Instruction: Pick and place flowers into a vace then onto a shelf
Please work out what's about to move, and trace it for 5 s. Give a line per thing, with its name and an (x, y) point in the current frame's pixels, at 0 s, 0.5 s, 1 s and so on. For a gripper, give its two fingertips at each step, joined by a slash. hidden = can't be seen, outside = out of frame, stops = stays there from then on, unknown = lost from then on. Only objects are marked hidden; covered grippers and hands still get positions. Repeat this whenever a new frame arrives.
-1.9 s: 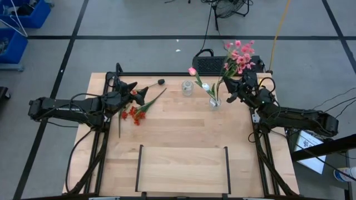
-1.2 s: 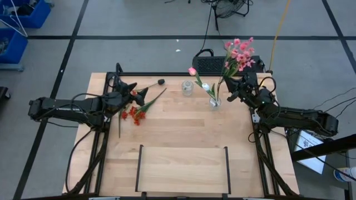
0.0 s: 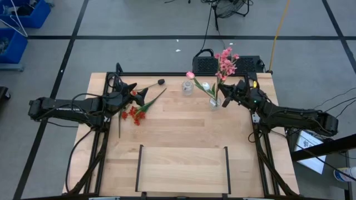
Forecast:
pink blossom bunch: (224, 70) (230, 73) (234, 74) (230, 72) (221, 68) (218, 66) stops
pink tulip: (201, 86) (206, 94) (221, 107) (220, 108) (218, 109) (220, 109) (224, 109) stops
robot's left gripper: (138, 83)/(148, 88) (138, 83)/(148, 88) (138, 83)/(148, 88) (137, 83)/(148, 88) (137, 84)/(148, 89) (137, 84)/(148, 89) (139, 85)/(148, 87) (143, 81)/(149, 82) (142, 79)/(145, 77) (138, 78)/(141, 73) (145, 67)/(149, 62)
robot's right gripper: (218, 84)/(218, 84) (219, 90)/(219, 89) (219, 90)/(220, 90) (218, 91)/(218, 91) (217, 92)/(219, 90) (222, 85)/(224, 84) (225, 75)/(227, 73) (216, 64)/(217, 62) (199, 67)/(200, 65) (200, 68)/(200, 65) (199, 77)/(199, 74)

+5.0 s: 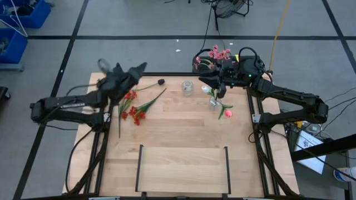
red flower bunch: (141, 109) (141, 109) (141, 109) (141, 109) (142, 110) (144, 110) (146, 108) (152, 101) (161, 96) (169, 89) (172, 88)
robot's left gripper: (145, 67)/(149, 62) (146, 75)/(159, 76) (143, 94)/(155, 98) (142, 102)/(149, 107) (142, 107)/(147, 111) (146, 110)/(147, 111) (146, 109)/(146, 109) (160, 99)/(161, 99) (164, 94)/(164, 94) (174, 84)/(174, 83) (176, 84)/(177, 83)
robot's right gripper: (199, 77)/(199, 74) (199, 83)/(198, 80) (199, 81)/(198, 78) (199, 80)/(198, 77) (198, 79)/(198, 76) (198, 79)/(198, 76) (198, 80)/(198, 77) (198, 80)/(198, 77) (198, 85)/(197, 81) (196, 80)/(198, 71) (188, 81)/(190, 73)

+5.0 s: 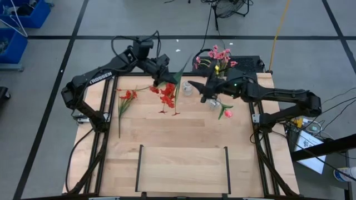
red flower bunch: (172, 88) (172, 91) (171, 93) (172, 91) (174, 86) (193, 70) (215, 51) (237, 32) (243, 17) (241, 10) (235, 10)
robot's left gripper: (176, 84)/(177, 83) (177, 87)/(177, 87) (177, 88)/(177, 88) (179, 90)/(179, 90) (180, 84)/(181, 82) (177, 77)/(175, 71) (174, 74)/(170, 68) (174, 73)/(169, 70) (177, 67)/(174, 65) (178, 63)/(176, 62) (179, 59)/(179, 58)
robot's right gripper: (188, 81)/(190, 73) (180, 83)/(181, 76) (179, 81)/(181, 75) (180, 79)/(181, 77) (183, 76)/(183, 75) (190, 71)/(190, 71) (209, 55)/(209, 55) (234, 39)/(234, 39) (242, 27)/(242, 27) (235, 22)/(235, 22) (232, 17)/(232, 17)

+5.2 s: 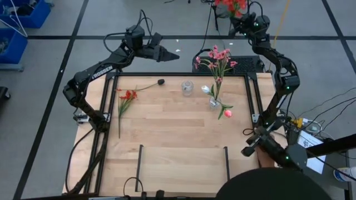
red flower bunch: (231, 10) (228, 12) (225, 16) (221, 20) (220, 21) (224, 12) (213, 12) (201, 17) (192, 25) (185, 33) (184, 38)
robot's right gripper: (230, 18)/(230, 18) (222, 22)/(222, 22) (218, 29)/(218, 29) (216, 35)/(216, 35) (216, 36)/(216, 36) (218, 24)/(218, 24) (204, 27)/(204, 27) (197, 30)/(197, 30) (188, 41)/(188, 41) (185, 46)/(185, 46) (183, 51)/(183, 51)

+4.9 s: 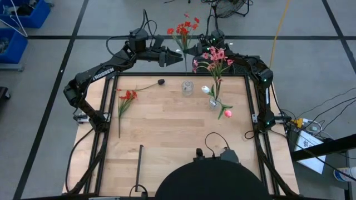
red flower bunch: (185, 37) (181, 40) (181, 40) (181, 41) (178, 45) (178, 45) (178, 43) (179, 37) (182, 33) stops
wooden shelf: (183, 170) (183, 170) (183, 170) (183, 170) (183, 170) (183, 170) (183, 170) (183, 171) (183, 173) (183, 179) (183, 177)
robot's right gripper: (184, 51)/(184, 51) (182, 54)/(182, 54) (182, 55)/(182, 55) (182, 53)/(182, 53) (180, 59)/(180, 59) (180, 59)/(180, 59) (179, 56)/(179, 56) (179, 52)/(179, 52) (182, 49)/(182, 49) (182, 46)/(182, 46) (180, 52)/(180, 52)

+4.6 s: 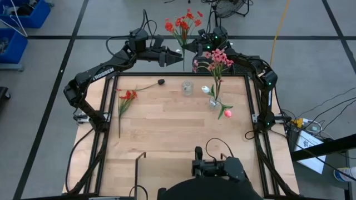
wooden shelf: (182, 180) (183, 177) (183, 174) (183, 171) stops
robot's left gripper: (182, 55)/(183, 59) (182, 55)/(183, 59) (182, 55)/(183, 59) (182, 55)/(183, 59) (182, 55)/(183, 59) (182, 55)/(183, 59) (182, 55)/(183, 59) (182, 55)/(183, 59) (182, 55)/(183, 59) (181, 61)/(181, 59) (170, 67)/(171, 51)

